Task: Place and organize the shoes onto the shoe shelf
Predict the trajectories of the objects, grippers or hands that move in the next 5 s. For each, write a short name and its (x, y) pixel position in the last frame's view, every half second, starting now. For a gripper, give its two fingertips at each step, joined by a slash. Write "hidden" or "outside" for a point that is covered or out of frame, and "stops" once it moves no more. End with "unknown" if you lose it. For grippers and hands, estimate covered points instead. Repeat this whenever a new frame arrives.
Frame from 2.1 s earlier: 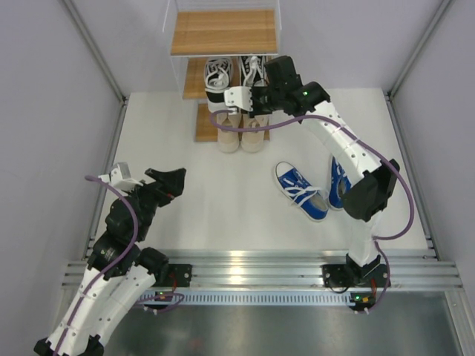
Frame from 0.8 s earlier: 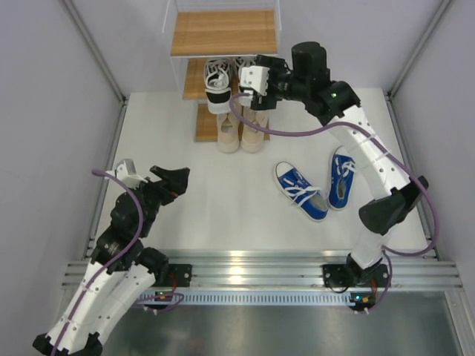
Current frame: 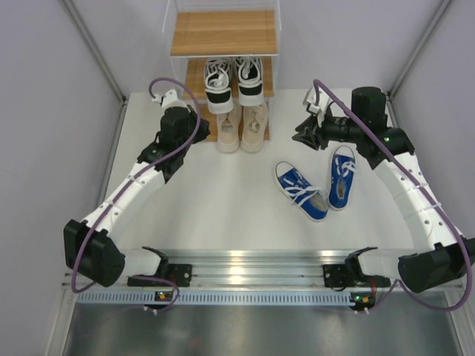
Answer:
blue sneaker with white laces: (301, 191) (301, 191) (301, 191) (301, 191) (301, 191) (300, 190) (296, 175) (293, 164) (285, 162) (276, 165) (280, 170)
robot's left gripper: (207, 123)/(207, 123) (212, 107)/(213, 107) (212, 105)/(215, 103) (191, 103)/(208, 94) (186, 161)/(204, 154) (205, 183)/(217, 172) (244, 196)/(258, 186) (274, 183)/(288, 175) (284, 184)/(287, 182) (262, 194)/(266, 193) (265, 200)/(267, 201)
robot's right gripper: (293, 136)/(295, 130) (296, 132)/(299, 126) (296, 133)/(299, 126) (301, 144)/(310, 127) (313, 189)/(320, 173) (311, 200)/(314, 193) (305, 180)/(306, 180) (298, 173)/(299, 173) (293, 167)/(294, 168) (303, 168)/(312, 158) (294, 150)/(298, 151)

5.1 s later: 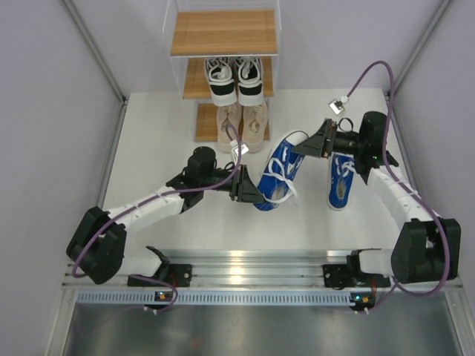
blue sneaker with white laces: (281, 171) (281, 162) (282, 162) (283, 162) (282, 162) (270, 147) (251, 103) (219, 35) (212, 21) (204, 25) (205, 28)
robot's left gripper: (265, 199)/(267, 200) (251, 168)/(262, 177) (248, 162)/(264, 174) (257, 164)/(270, 178) (261, 171)/(261, 171) (245, 168)/(245, 168) (219, 109)/(219, 109) (199, 46)/(199, 46) (194, 31)/(194, 31) (189, 34)/(189, 34) (190, 33)/(193, 31)
robot's right gripper: (292, 149)/(295, 149) (292, 141)/(294, 142) (298, 145)/(300, 148) (298, 145)/(301, 147) (298, 147)/(301, 149) (304, 131)/(314, 133) (317, 131)/(329, 128) (319, 134)/(333, 131) (321, 133)/(335, 131) stops

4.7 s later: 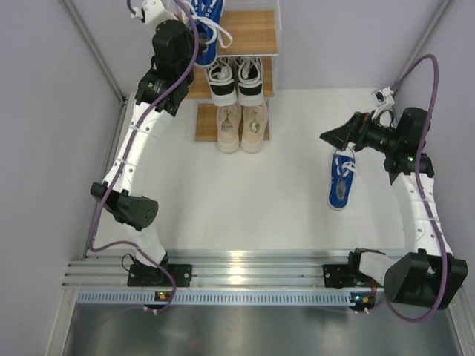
blue sneaker with white laces: (341, 177) (341, 177) (341, 177) (341, 177) (341, 177) (341, 177) (341, 177) (341, 177) (341, 177) (325, 170) (289, 180)
robot's left gripper: (191, 34)/(192, 33) (189, 33)/(194, 29) (189, 24)/(191, 22) (185, 25)/(194, 18) (190, 37)/(200, 29) (192, 36)/(196, 33) (183, 36)/(203, 23) (170, 99)/(193, 93) (190, 170)/(205, 161) (221, 185)/(231, 173) (258, 186)/(268, 179)
robot's right gripper: (322, 134)/(336, 132) (322, 134)/(337, 131) (323, 134)/(337, 131) (323, 134)/(337, 131) (322, 135)/(337, 133) (322, 135)/(337, 133) (326, 146)/(345, 140) (341, 168)/(363, 163) (342, 187)/(359, 185) (337, 180)/(337, 180) (294, 188)/(294, 187)

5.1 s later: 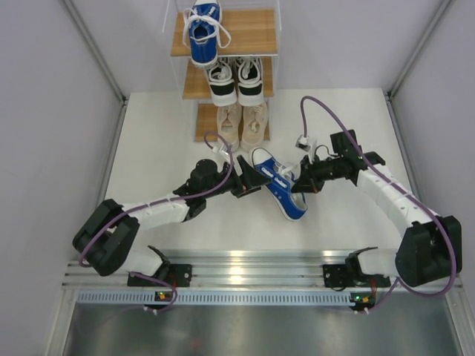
blue sneaker with white laces: (279, 183) (271, 190) (260, 190) (259, 192) (258, 192) (258, 173) (262, 122) (257, 75) (249, 44) (245, 26) (240, 29)
robot's left gripper: (261, 187)/(271, 179) (263, 181)/(266, 178) (248, 181)/(251, 178) (248, 182)/(251, 180) (248, 181)/(251, 178) (243, 178)/(249, 170) (198, 155)/(216, 150) (185, 166)/(204, 162) (183, 171)/(201, 166) stops
robot's right gripper: (291, 190)/(291, 190) (286, 195)/(286, 192) (295, 215)/(282, 186) (294, 224)/(284, 209) (288, 216)/(283, 208) (282, 202)/(282, 202) (279, 153)/(278, 152) (274, 115)/(274, 114) (253, 82)/(253, 81) (246, 61)/(246, 60) (243, 54)/(243, 42)

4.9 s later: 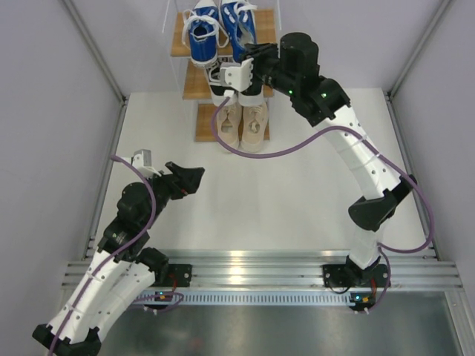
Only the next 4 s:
robot's left gripper: (183, 173)/(202, 168) (182, 174)/(201, 168) (183, 175)/(201, 170) (183, 175)/(200, 170) (183, 175)/(200, 170) (182, 175)/(200, 170) (170, 169)/(194, 163) (156, 174)/(182, 167) (148, 180)/(175, 171)
robot's right gripper: (243, 55)/(244, 46) (237, 50)/(252, 18) (266, 43)/(266, 43) (251, 58)/(251, 58) (240, 57)/(240, 57) (240, 62)/(241, 60) (328, 98)/(359, 82) (362, 154)/(393, 158) (374, 158)/(403, 168)

